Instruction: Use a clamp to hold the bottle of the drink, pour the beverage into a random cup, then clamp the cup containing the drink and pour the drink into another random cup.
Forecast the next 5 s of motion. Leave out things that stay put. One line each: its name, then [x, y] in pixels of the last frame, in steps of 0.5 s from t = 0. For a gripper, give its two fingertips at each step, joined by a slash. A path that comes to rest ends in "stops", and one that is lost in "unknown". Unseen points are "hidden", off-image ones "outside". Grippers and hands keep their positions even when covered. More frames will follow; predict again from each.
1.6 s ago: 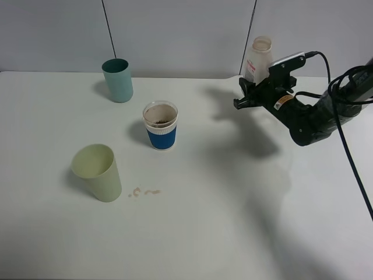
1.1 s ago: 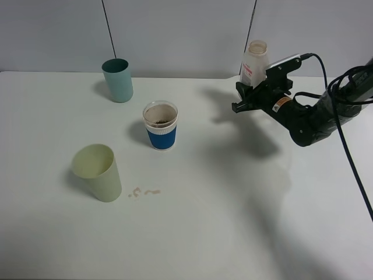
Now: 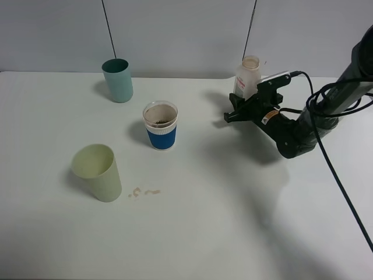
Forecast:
right gripper: [231, 96]/[255, 94] [231, 95]/[255, 94] [229, 95]/[255, 93] [225, 93]/[253, 92] [222, 92]/[251, 90] [225, 80]/[253, 79] [231, 63]/[258, 63] [241, 40]/[266, 41] [255, 9]/[278, 9] outside outside

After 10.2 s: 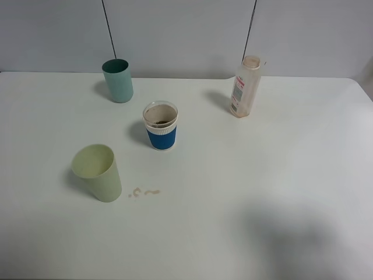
left gripper: outside outside outside outside outside outside [1, 85]/[14, 94] [10, 84]/[36, 96] [27, 74]/[55, 84] [65, 68]/[99, 78] [117, 74]/[161, 87]

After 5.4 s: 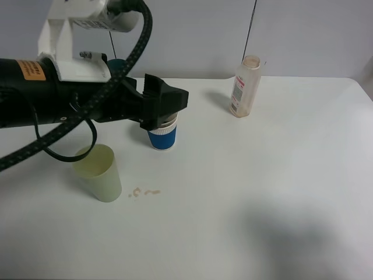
left gripper: [136, 86]/[187, 99] [159, 92]/[216, 101] [174, 98]/[237, 106] [175, 109]/[240, 127] [169, 116]/[240, 126] [164, 124]/[233, 132] [159, 132]/[226, 138] [154, 138]/[216, 139] [148, 142]/[206, 140] [143, 144]/[193, 139] [139, 140]/[185, 134]

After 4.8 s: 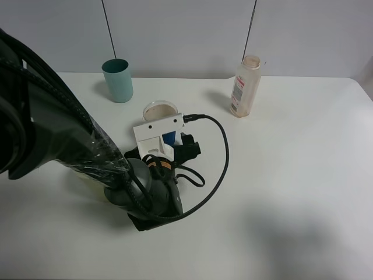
clear cup with blue sleeve: [160, 125] [160, 124] [160, 124] [159, 124] [155, 123] [161, 121] [172, 103] [174, 75] [152, 64] [117, 62] [84, 62]
left gripper: [139, 143]/[186, 137] [138, 136]/[182, 130] [138, 132]/[183, 125] [139, 130]/[179, 123] [139, 128]/[172, 124] [144, 124]/[177, 124] [153, 109]/[188, 111] [155, 85]/[191, 88] [134, 74]/[170, 78] [100, 72]/[136, 76] [70, 71]/[104, 76]

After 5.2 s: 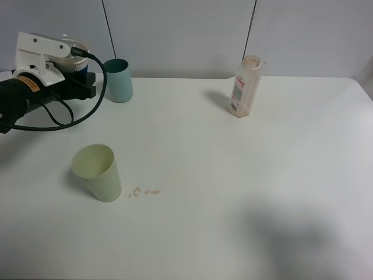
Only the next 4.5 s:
clear cup with blue sleeve: [72, 63] [60, 43] [56, 38] [62, 43] [66, 46] [70, 48] [77, 51] [80, 52] [83, 53] [87, 55]
left gripper: [59, 72]/[92, 76] [47, 52]/[72, 58] [44, 45]/[66, 52] [50, 48]/[71, 57] [53, 50]/[73, 60] [58, 50]/[77, 62] [65, 51]/[82, 64] [68, 51]/[84, 66] [72, 52]/[87, 67] [76, 52]/[90, 69]

